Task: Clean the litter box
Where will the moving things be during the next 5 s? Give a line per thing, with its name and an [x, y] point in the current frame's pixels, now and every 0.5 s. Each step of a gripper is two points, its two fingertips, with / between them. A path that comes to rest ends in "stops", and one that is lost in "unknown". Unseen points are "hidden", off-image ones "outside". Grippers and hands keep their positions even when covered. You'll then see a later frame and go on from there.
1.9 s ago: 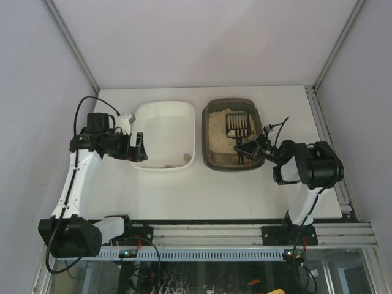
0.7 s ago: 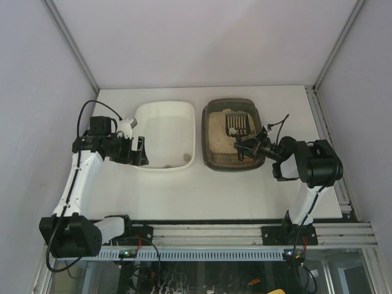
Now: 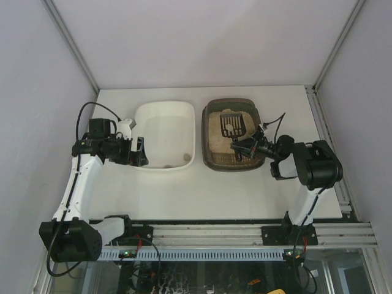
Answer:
black slotted litter scoop: [234, 130] [205, 128] [183, 128] [183, 126] [214, 123] [236, 131] [239, 132] [242, 131] stops
grey-green litter clump: [229, 127] [202, 131] [179, 136] [160, 139] [145, 137] hidden hidden hidden hidden hidden hidden
robot's left gripper: [129, 159]/[147, 162] [130, 160]/[147, 161] [129, 160]/[147, 161] [127, 158]/[145, 159] [130, 135]/[148, 134] [135, 137]/[152, 135] [136, 140]/[153, 139] [137, 142]/[153, 140] [138, 144]/[154, 141] [137, 145]/[154, 143] [139, 147]/[155, 145]
robot's right gripper: [230, 144]/[230, 145] [202, 136]/[203, 136] [189, 149]/[190, 148] [194, 145]/[195, 144] [224, 142]/[226, 141] [249, 155]/[251, 155] [245, 152]/[247, 152] [249, 153]/[250, 153] [243, 152]/[244, 152] [238, 151]/[239, 152] [239, 149]/[240, 150]

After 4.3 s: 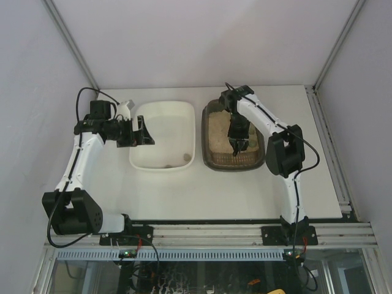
black slotted litter scoop: [239, 127] [241, 129] [242, 130] [243, 131] [242, 132] [236, 128] [235, 127] [237, 127] [237, 127] [233, 133] [239, 131]
grey-green litter clump: [251, 131] hidden hidden hidden [235, 128] [229, 122] [229, 120] [231, 121] [231, 121] [228, 129] [236, 132]
robot's left gripper: [138, 144]/[154, 142] [138, 147]/[155, 145] [140, 148]/[156, 146] [145, 151]/[159, 149] [145, 152]/[159, 151] stops
robot's right gripper: [238, 152]/[239, 152] [241, 153]/[242, 154] [232, 145]/[233, 146] [235, 147]/[235, 148] [235, 147]/[235, 148] [230, 143]/[230, 144] [230, 141]/[230, 141] [233, 140]/[233, 140] [229, 143]/[229, 144] [229, 147]/[229, 148] [231, 149]/[231, 149]

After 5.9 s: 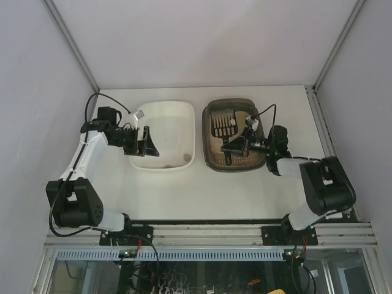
black slotted litter scoop: [225, 129] [214, 121] [192, 116] [183, 122] [174, 129] [181, 130] [213, 122] [233, 135] [237, 133] [242, 131] [242, 130]
grey-green litter clump: [233, 122] [212, 124] [186, 123] hidden hidden hidden [173, 158] stops
robot's left gripper: [145, 154]/[159, 154] [145, 155]/[159, 155] [117, 142]/[136, 142] [87, 134]/[111, 132] [88, 139]/[112, 137] [88, 138]/[112, 135] [97, 138]/[119, 134] [106, 137]/[128, 131] stops
robot's right gripper: [221, 147]/[221, 148] [221, 149]/[222, 150] [190, 138]/[190, 138] [185, 152]/[186, 151] [192, 146]/[193, 145] [189, 146]/[190, 145] [219, 141]/[220, 141] [238, 158]/[239, 158] [245, 155]/[247, 155] [247, 150]/[248, 150] [247, 150]/[248, 150]

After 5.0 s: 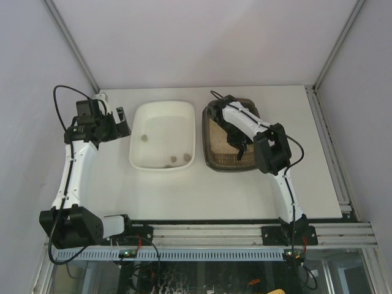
black slotted litter scoop: [242, 130] [239, 129] [242, 127] [246, 128] [247, 129] [243, 130] [243, 125] [239, 124] [235, 126] [233, 125] [231, 126]
grey-green litter clump: hidden hidden hidden hidden [240, 128] [235, 126] [237, 117] [237, 122] [235, 127] stops
robot's left gripper: [108, 136]/[130, 131] [108, 136]/[130, 131] [109, 138]/[131, 133] [112, 139]/[133, 134] [116, 142]/[136, 137] [120, 144]/[140, 140] [124, 144]/[144, 142] [129, 144]/[147, 144] [130, 145]/[148, 145] stops
robot's right gripper: [247, 150]/[248, 150] [238, 149]/[239, 150] [236, 146]/[237, 147] [237, 147]/[238, 147] [239, 145]/[239, 146] [236, 147]/[236, 147] [234, 146]/[235, 146] [236, 139]/[236, 139] [223, 141]/[223, 141] [222, 140]/[222, 141] [226, 139]/[226, 139]

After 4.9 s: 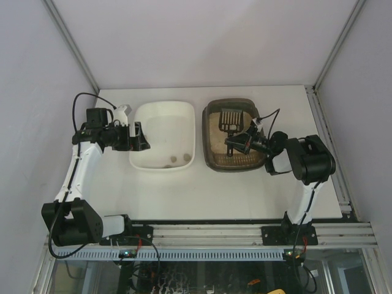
black slotted litter scoop: [231, 126] [229, 127] [228, 129] [227, 130] [199, 127] [171, 124] [166, 136] [191, 120] [257, 99] [283, 108] [296, 115]
grey-green litter clump: [233, 127] [232, 129] [232, 130] [234, 128] [200, 124] [166, 119] hidden hidden [165, 134] hidden hidden
robot's left gripper: [132, 146]/[150, 146] [130, 147]/[148, 147] [125, 148]/[144, 146] [113, 145]/[134, 144] [105, 132]/[128, 132] [108, 129]/[129, 128] [101, 132]/[123, 128] [114, 133]/[136, 133] [166, 124]/[186, 120] [205, 148]/[224, 140] [204, 139]/[222, 133]
robot's right gripper: [226, 139]/[226, 140] [225, 140]/[225, 140] [228, 139]/[228, 139] [223, 144]/[223, 145] [197, 147]/[197, 147] [172, 138]/[173, 138] [186, 149]/[186, 149] [194, 133]/[196, 133] [245, 119]/[246, 119] [267, 129]/[268, 130] [277, 135]/[278, 136]

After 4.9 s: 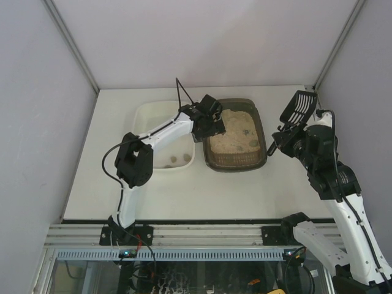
black slotted litter scoop: [296, 115] [299, 115] [300, 118] [306, 119] [314, 123] [322, 131] [329, 140] [334, 144] [338, 147] [338, 148] [335, 146]
brown litter box with sand: [234, 135] [234, 135] [234, 135] [234, 139] [237, 156] [238, 181] [233, 180] [235, 167] [239, 155] [240, 144] [240, 144]
robot's left gripper: [204, 140]/[222, 134] [204, 132]/[218, 128] [200, 126]/[209, 125] [210, 125]/[210, 125] [227, 134]/[227, 134] [249, 152]/[249, 153] [254, 154]/[254, 155] [264, 153]/[264, 153] [271, 143]/[270, 144] [272, 109]/[262, 126] [241, 70]/[244, 97]
robot's right gripper: [276, 135]/[277, 136] [280, 135]/[281, 136] [280, 137]/[281, 138] [285, 136]/[286, 137] [290, 139]/[291, 140] [297, 149]/[298, 150] [305, 158]/[306, 159] [310, 161]/[311, 162] [314, 164]/[315, 165] [315, 166]/[316, 167] [302, 159]/[304, 160]

